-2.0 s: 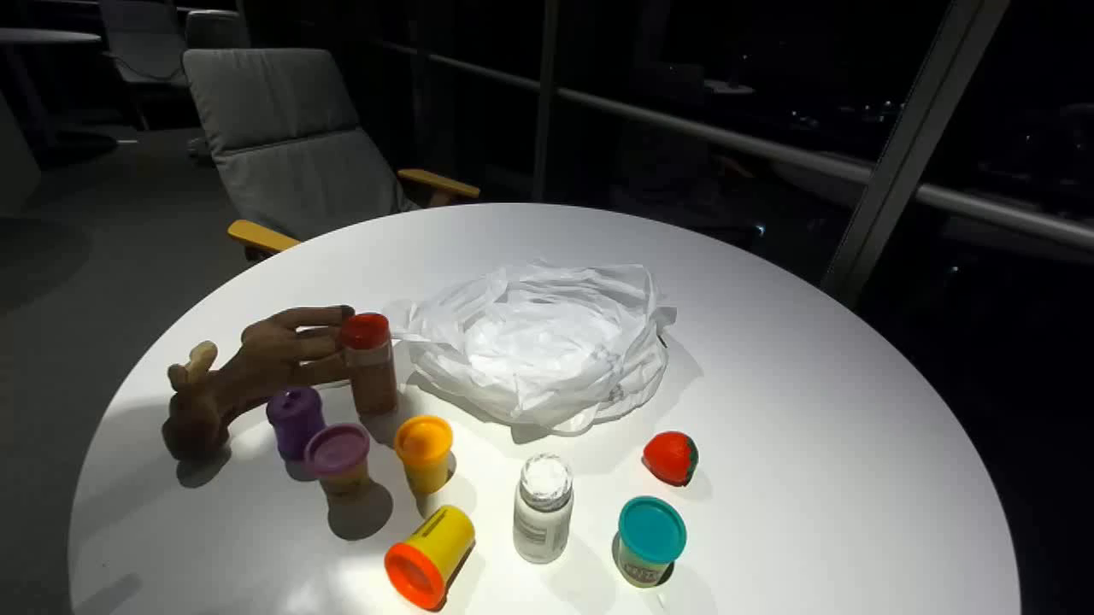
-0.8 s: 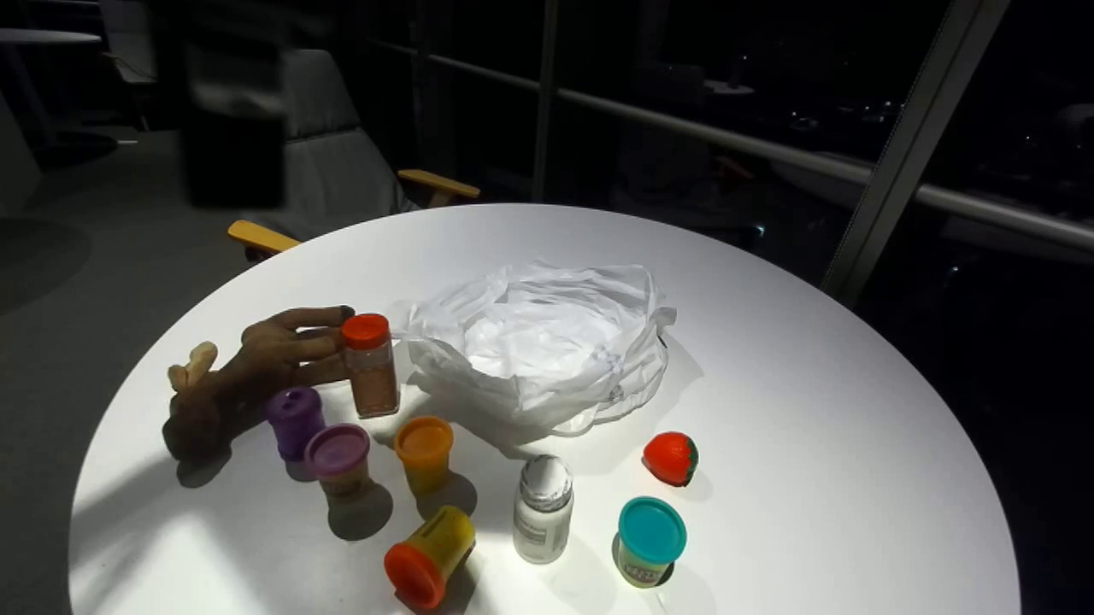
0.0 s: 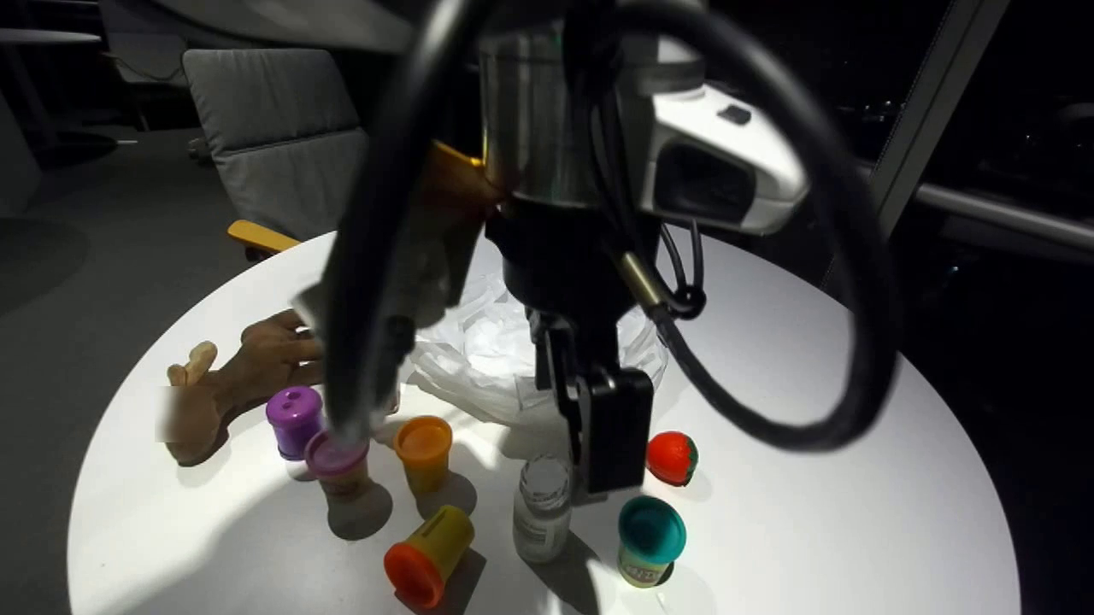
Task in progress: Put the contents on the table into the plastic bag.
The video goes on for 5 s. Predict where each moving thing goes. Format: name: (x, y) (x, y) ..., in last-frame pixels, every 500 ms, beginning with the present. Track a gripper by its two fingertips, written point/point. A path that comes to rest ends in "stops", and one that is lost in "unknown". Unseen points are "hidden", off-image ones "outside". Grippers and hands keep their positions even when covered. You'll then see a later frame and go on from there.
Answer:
play dough tub with teal lid: (650, 540) hidden hidden (650, 539) (662, 522) (677, 454) (594, 321) (570, 277) (584, 295) (590, 320) (591, 325)
gripper: (590, 493)/(550, 390) (646, 579)/(612, 464) (626, 590)/(608, 483) (654, 578)/(641, 475) (668, 566)/(660, 502) (737, 475)/(725, 415) (632, 275)/(621, 240) (576, 286)/(564, 262) (603, 294)/(588, 273) (606, 327)/(591, 308) (621, 300)/(597, 265)

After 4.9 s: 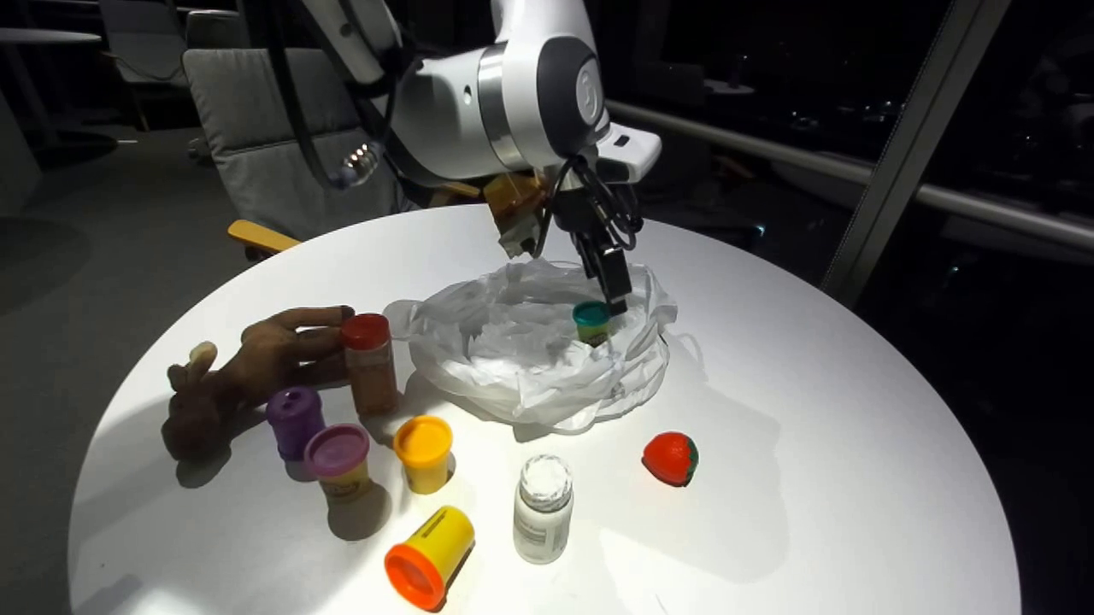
white pill bottle: (542, 509) (542, 509) (542, 509) (542, 509) (542, 509) (542, 509) (542, 509) (542, 508) (542, 500) (559, 487) (620, 453)
gripper: (618, 311)/(595, 278) (581, 285)/(554, 245) (526, 365)/(503, 298) (497, 529)/(475, 405) (485, 514)/(458, 404) (501, 502)/(472, 407) (508, 507)/(484, 415) (535, 515)/(513, 424) (529, 497)/(520, 450) (530, 493)/(523, 455) (554, 499)/(544, 461)

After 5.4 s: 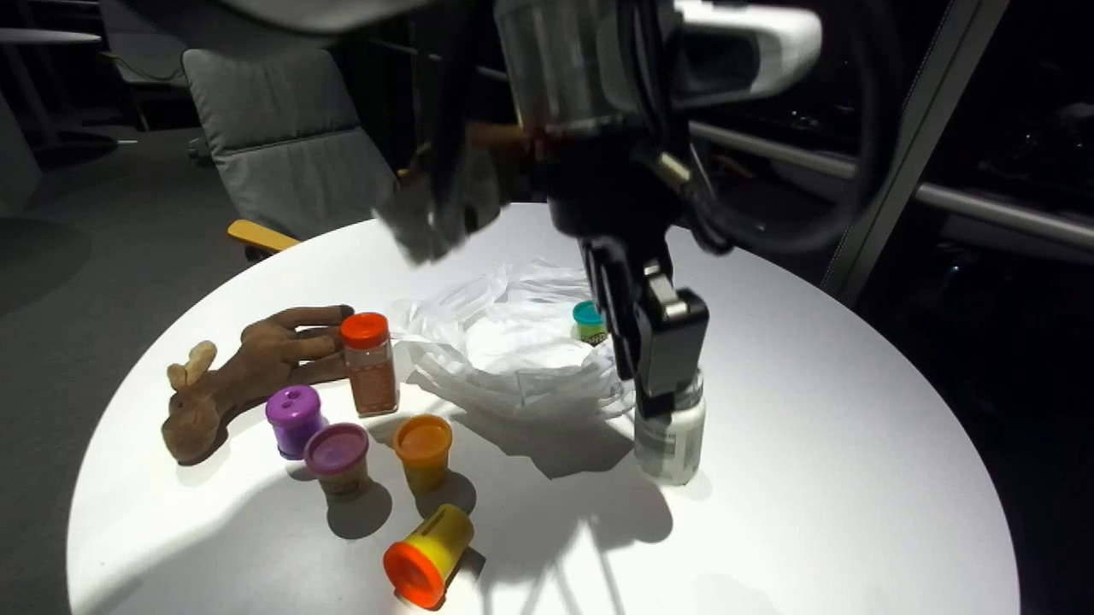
white pill bottle: (668, 425) (564, 262) (544, 290) (588, 326) (620, 350) stops
gripper: (660, 411)/(638, 378) (555, 240)/(541, 222) (537, 279)/(525, 262) (565, 329)/(552, 312) (629, 357)/(609, 333) (648, 279)/(612, 237) (506, 264)/(469, 222) (479, 275)/(443, 229) (465, 349)/(434, 297) (434, 421)/(403, 360) (428, 450)/(397, 383)

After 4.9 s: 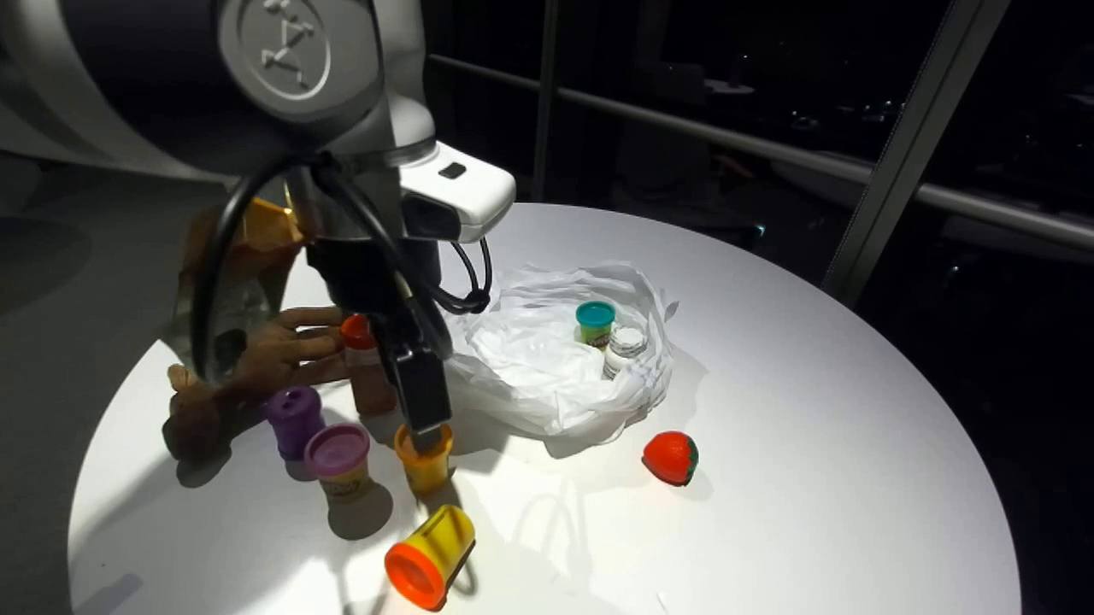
play dough tub with yellow-orange lid: (424, 453) (426, 456) (442, 456) (507, 393) (537, 304) (547, 287) (555, 295) (563, 304) stops
gripper: (428, 440)/(397, 374) (424, 481)/(395, 411) (432, 473)/(417, 432) (499, 423)/(485, 384) (539, 291)/(532, 263) (539, 309)/(534, 288) (556, 309)/(553, 290) (561, 284)/(554, 251) (500, 316)/(492, 279) (385, 343)/(384, 297) (358, 340)/(354, 289)

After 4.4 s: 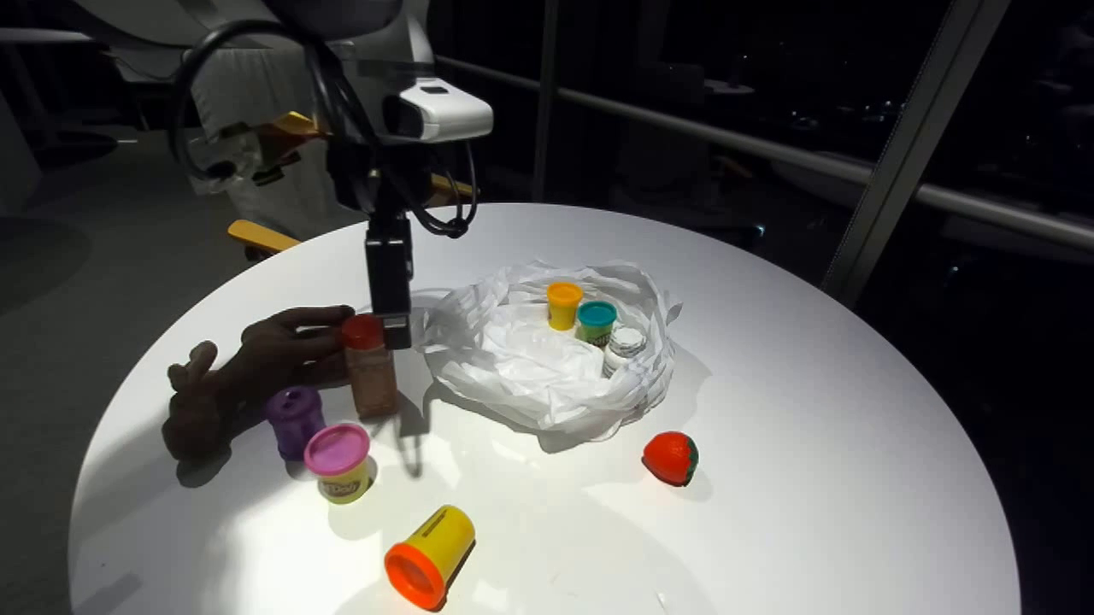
spice jar with red lid: (371, 366) (372, 366) (372, 366) (379, 353) (409, 313) (511, 249) (569, 299) (590, 329) (591, 337) stops
gripper: (401, 346)/(400, 301) (359, 336)/(356, 286) (364, 358)/(360, 313) (372, 356)/(369, 330) (399, 290)/(398, 267) (506, 221)/(510, 197) (563, 292)/(569, 268) (585, 322)/(592, 297) (585, 333)/(594, 305) (560, 318)/(573, 271) (451, 325)/(465, 273)

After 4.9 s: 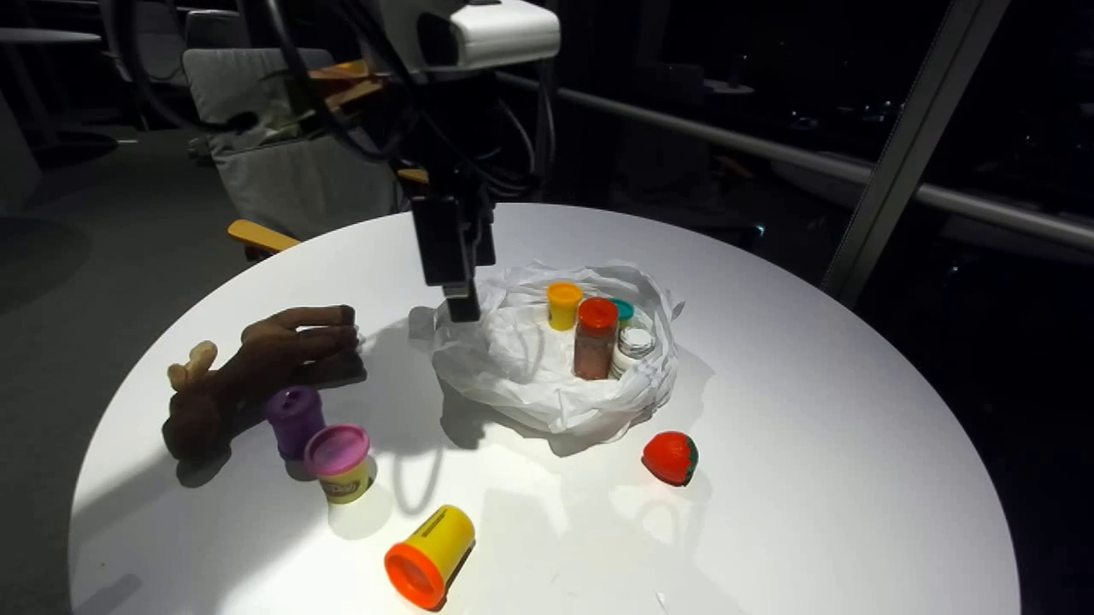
play dough tub with pink lid: (340, 463) (340, 463) (340, 463) (340, 463) (340, 465) (366, 435) (422, 368) (478, 301) (515, 284) (535, 309) (542, 320)
gripper: (472, 317)/(486, 266) (369, 391)/(380, 334) (338, 478)/(345, 410) (337, 489)/(346, 409) (331, 495)/(338, 417) (345, 490)/(349, 443) (395, 398)/(397, 361) (474, 266)/(475, 241) (515, 313)/(516, 290) (537, 338)/(540, 309) (544, 300)/(545, 257)

